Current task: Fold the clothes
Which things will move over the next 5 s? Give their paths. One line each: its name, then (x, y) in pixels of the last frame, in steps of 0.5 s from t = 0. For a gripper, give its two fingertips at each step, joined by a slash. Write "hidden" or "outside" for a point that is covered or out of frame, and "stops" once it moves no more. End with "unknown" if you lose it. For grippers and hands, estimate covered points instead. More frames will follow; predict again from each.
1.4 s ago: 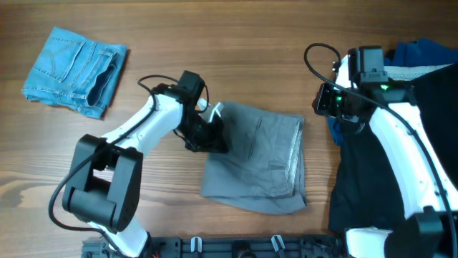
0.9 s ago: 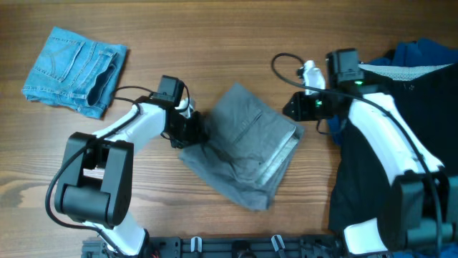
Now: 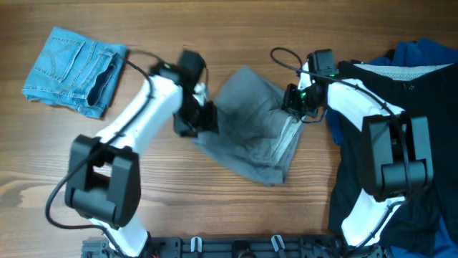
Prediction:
gray shorts: (252, 126) (250, 123) (249, 119) (249, 118) (248, 118) (249, 118) (253, 118) (238, 104) (218, 86) (205, 76) (202, 78)
robot's left gripper: (199, 135)/(217, 131) (205, 133)/(205, 133) (188, 90)/(192, 87) (229, 150)/(230, 150) (199, 130)/(199, 130) (201, 114)/(207, 111) (240, 147)/(241, 147) (196, 108)/(196, 108) (199, 78)/(201, 77) (216, 110)/(216, 110) (194, 149)/(195, 149)
robot's right gripper: (282, 108)/(283, 108) (296, 93)/(298, 93) (279, 127)/(280, 127) (278, 128)/(279, 128) (281, 113)/(282, 113) (279, 111)/(286, 110) (278, 112)/(288, 112) (275, 105)/(287, 104) (272, 96)/(283, 95) (273, 102)/(284, 101) (266, 91)/(283, 87)

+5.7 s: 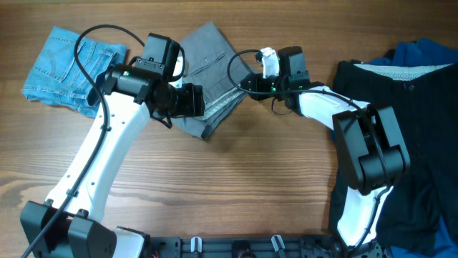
gray shorts: (203, 78) (220, 92) (220, 92) (220, 91) (226, 90) (203, 74) (137, 37) (94, 57) (84, 60) (83, 61) (84, 66)
robot's left gripper: (174, 109)/(202, 107) (164, 109)/(196, 103) (162, 113)/(189, 96) (164, 110)/(189, 92) (200, 93)/(217, 81) (214, 97)/(215, 97) (131, 26)/(132, 25) (80, 57)/(80, 56) (65, 78)/(73, 62) (28, 51)/(28, 51) (74, 89)/(79, 85)
robot's right gripper: (243, 83)/(248, 82) (277, 116)/(283, 117) (269, 73)/(269, 73) (255, 101)/(255, 101) (256, 102)/(256, 102) (260, 107)/(261, 107) (286, 86)/(286, 86) (286, 93)/(286, 93) (286, 94)/(287, 94) (290, 95)/(291, 95) (294, 98)/(294, 98)

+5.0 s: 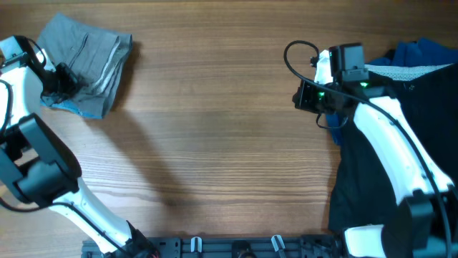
robot's left gripper: (74, 89)/(79, 85) (69, 64)/(113, 55) (86, 72)/(129, 66) (86, 72)/(129, 66) (86, 73)/(129, 67) (86, 73)/(129, 67) (86, 73)/(129, 67) (88, 72)/(131, 67) (85, 69)/(135, 71) (94, 137)/(136, 134) (121, 134)/(155, 134)
robot's right gripper: (294, 98)/(294, 98) (310, 94)/(349, 85) (316, 122)/(357, 110) (317, 120)/(361, 96) (313, 141)/(356, 120) (300, 144)/(336, 130) stops

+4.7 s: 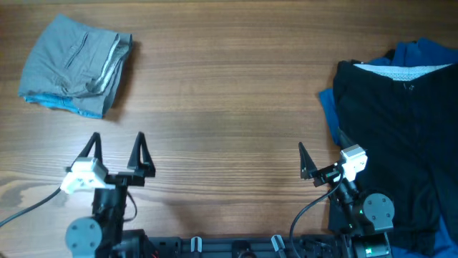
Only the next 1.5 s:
robot's left gripper: (99, 132)/(139, 132) (124, 137)/(157, 136) stops

